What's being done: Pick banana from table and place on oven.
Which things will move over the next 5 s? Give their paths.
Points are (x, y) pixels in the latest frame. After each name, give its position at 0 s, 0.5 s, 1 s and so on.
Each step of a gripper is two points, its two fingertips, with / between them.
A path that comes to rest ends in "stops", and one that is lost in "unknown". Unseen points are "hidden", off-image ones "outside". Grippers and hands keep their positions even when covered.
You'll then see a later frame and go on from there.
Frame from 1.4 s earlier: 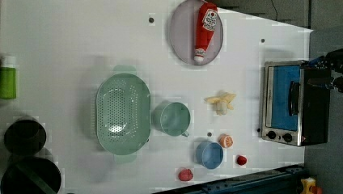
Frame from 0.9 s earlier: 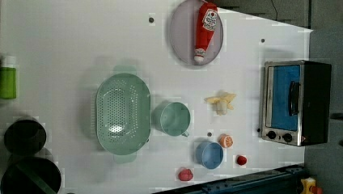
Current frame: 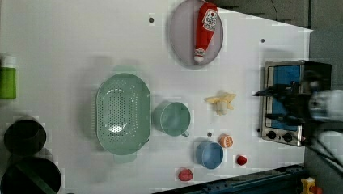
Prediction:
peeled toy banana: (221, 102) (221, 103) (221, 102) (226, 97) (262, 92) (304, 86) (337, 84) (337, 94) (330, 105) (323, 98) (322, 95)
black robot gripper: (252, 95)/(264, 116) (226, 97)/(237, 115) (213, 104)/(222, 117) (218, 101)/(222, 109) (255, 95)/(258, 102) (299, 89)/(302, 97) (333, 87)/(335, 95) (331, 98)/(334, 105) (324, 109)/(329, 115) (327, 96)/(336, 109) (319, 85)/(331, 99)

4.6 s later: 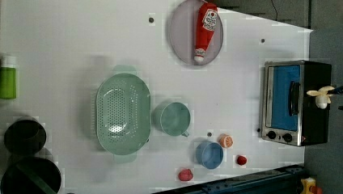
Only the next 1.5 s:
black robot gripper: (327, 92)/(338, 108) (316, 83)/(328, 96) (307, 65)/(318, 86) (325, 84)/(338, 108)

